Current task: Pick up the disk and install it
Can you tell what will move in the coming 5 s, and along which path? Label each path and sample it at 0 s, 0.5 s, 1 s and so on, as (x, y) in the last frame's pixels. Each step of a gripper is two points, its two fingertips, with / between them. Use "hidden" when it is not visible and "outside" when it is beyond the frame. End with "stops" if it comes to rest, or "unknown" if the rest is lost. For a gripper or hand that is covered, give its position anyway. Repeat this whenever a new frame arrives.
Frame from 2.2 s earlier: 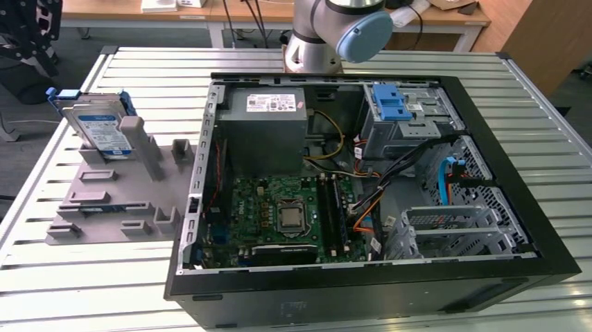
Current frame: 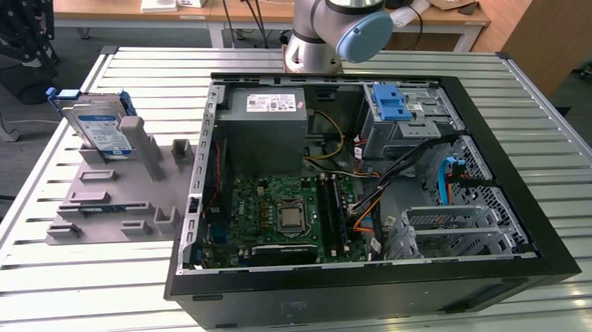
black robot gripper: (49, 77)/(55, 61) (49, 78)/(55, 61) (49, 78)/(55, 62) (50, 80)/(55, 64) (51, 82)/(56, 65) (51, 83)/(56, 66) (51, 84)/(57, 67) (53, 87)/(59, 70) (54, 90)/(60, 73) (56, 94)/(63, 76) (58, 98)/(65, 79)

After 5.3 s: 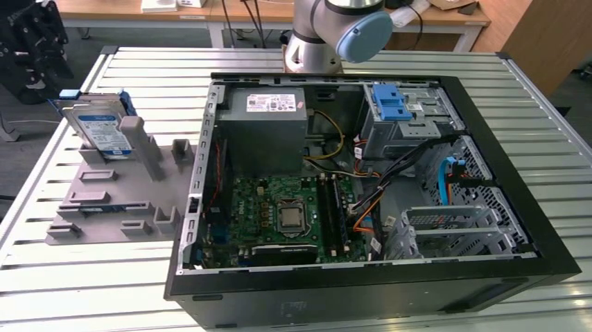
black robot gripper: (59, 101)/(67, 81) (61, 104)/(68, 85) (62, 106)/(69, 87) (63, 107)/(70, 88) (63, 108)/(71, 89) (64, 109)/(71, 90) (65, 110)/(72, 91) (65, 111)/(73, 92) (67, 113)/(74, 94) (69, 115)/(76, 95) (71, 117)/(78, 97)

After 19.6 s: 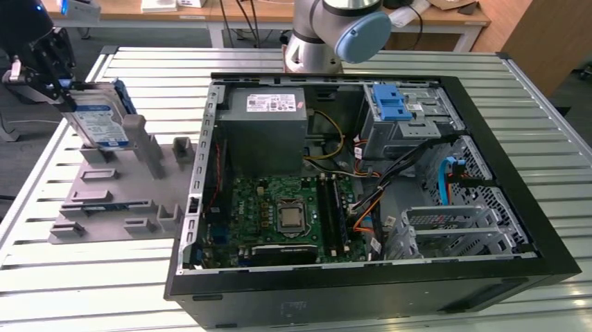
hard disk in blue caddy: (95, 113) (94, 112) (94, 111) (93, 110) (92, 109) (91, 108) (90, 107) stops
black robot gripper: (72, 111)/(76, 99) (71, 109)/(75, 97) (70, 107)/(73, 95) (69, 106)/(73, 94) (68, 105)/(71, 93) (66, 103)/(70, 91) (65, 102)/(69, 90) stops

